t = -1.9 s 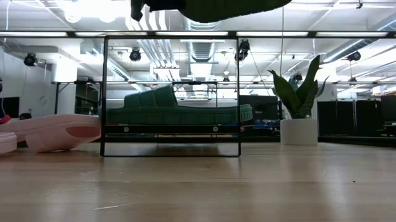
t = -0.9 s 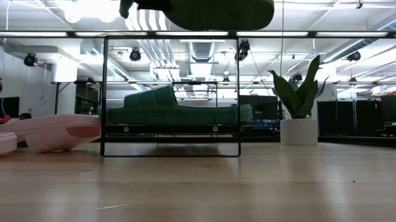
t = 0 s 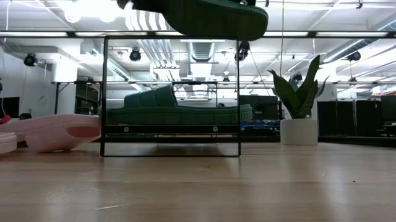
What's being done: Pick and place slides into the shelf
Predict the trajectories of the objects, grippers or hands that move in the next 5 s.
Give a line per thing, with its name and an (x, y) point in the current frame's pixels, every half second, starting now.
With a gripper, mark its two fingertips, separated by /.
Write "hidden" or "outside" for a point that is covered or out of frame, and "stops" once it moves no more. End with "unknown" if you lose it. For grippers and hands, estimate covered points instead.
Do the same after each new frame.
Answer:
dark green slide: (214, 16) (204, 44) (196, 70) (194, 84) (195, 95) (196, 104) (197, 111) stops
robot's left gripper: (162, 4)/(162, 8) outside outside outside outside outside outside outside (107, 1)/outside (113, 2)/outside (103, 44)/(98, 38)
robot's right gripper: outside (191, 25)/(191, 25) (179, 55)/(179, 55) (178, 78)/(178, 78) (175, 83)/(175, 83) (169, 95)/(169, 95) (171, 102)/(171, 102) (177, 106)/(172, 100) (185, 82)/(178, 78) (191, 40)/(187, 39) (203, 21)/(201, 22)

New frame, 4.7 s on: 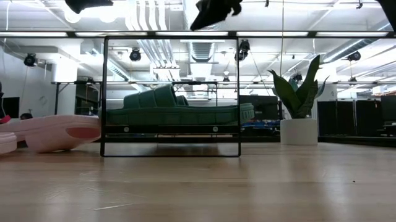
robot's left gripper: (119, 9)/outside (86, 63)/(80, 58) (72, 88)/(63, 83) (38, 95)/(25, 96) (81, 90)/(74, 85) (82, 92)/(69, 90) (101, 102)/(89, 97) (105, 121)/(94, 113) (98, 126)/(87, 113) (92, 123)/(83, 111) (65, 125)/(61, 112)
robot's right gripper: (195, 28)/(192, 28) (206, 23)/(203, 24) (206, 38)/(203, 39) (204, 39)/(202, 39) (204, 40)/(202, 40) (204, 41)/(203, 41) (205, 41)/(203, 41) (205, 42)/(203, 42) (205, 42)/(204, 42) (206, 43)/(204, 43) (208, 46)/(205, 46)

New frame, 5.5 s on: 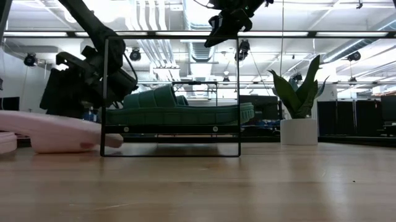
pink slide: (55, 131) (55, 130) (56, 130) (56, 131) (54, 128) (52, 124) (57, 114) (76, 95) (77, 91) (84, 83) (127, 46)
robot's left gripper: (47, 126)/(45, 111) (34, 126)/(38, 110) (32, 125)/(40, 108) (31, 130)/(41, 116) (17, 127)/(30, 114) (21, 122)/(25, 118) (31, 101)/(32, 99) (73, 86)/(74, 84) (71, 82)/(73, 80) (68, 82)/(69, 81) (97, 64)/(98, 63)

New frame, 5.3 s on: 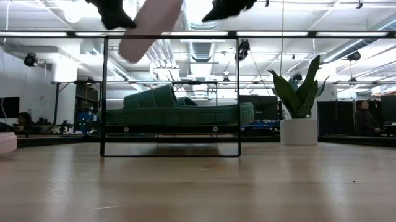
pink slide: (152, 23) hidden hidden hidden (169, 3) (169, 9) (182, 10) (189, 7) (194, 6) (188, 7) (173, 9)
robot's left gripper: (133, 30)/(133, 28) outside outside outside outside (148, 15)/(149, 16) (158, 14)/(159, 16) (169, 10)/(170, 12) (171, 7)/(173, 9) outside outside
robot's right gripper: (205, 19)/(203, 19) outside outside outside outside outside outside outside outside outside outside

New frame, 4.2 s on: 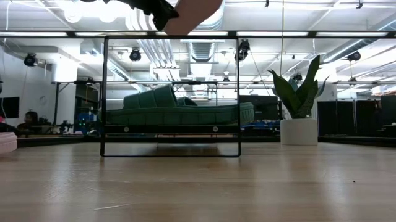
pink slide: (196, 5) (182, 8) (172, 9) (171, 9) (172, 10) (174, 27) (180, 65) (186, 93) (186, 104) hidden hidden
robot's left gripper: (172, 5)/(173, 8) outside outside outside outside outside (182, 50)/(182, 50) (187, 78)/(187, 78) (190, 93)/(190, 93) (191, 90)/(189, 95) (187, 92)/(184, 101)

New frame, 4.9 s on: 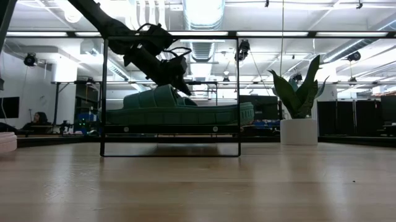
robot's left gripper: (188, 91)/(186, 100) (173, 92)/(170, 98) (158, 104)/(153, 108) (155, 110)/(150, 115) (160, 110)/(157, 115) (155, 116)/(152, 124) (155, 109)/(153, 117) (167, 86)/(164, 90) (158, 33)/(150, 31) (148, 27)/(139, 25) (147, 28)/(138, 26)
robot's right gripper: outside outside outside outside outside outside outside (232, 0)/outside (224, 43)/(223, 41) (223, 93)/(220, 86) (217, 110)/(213, 102)

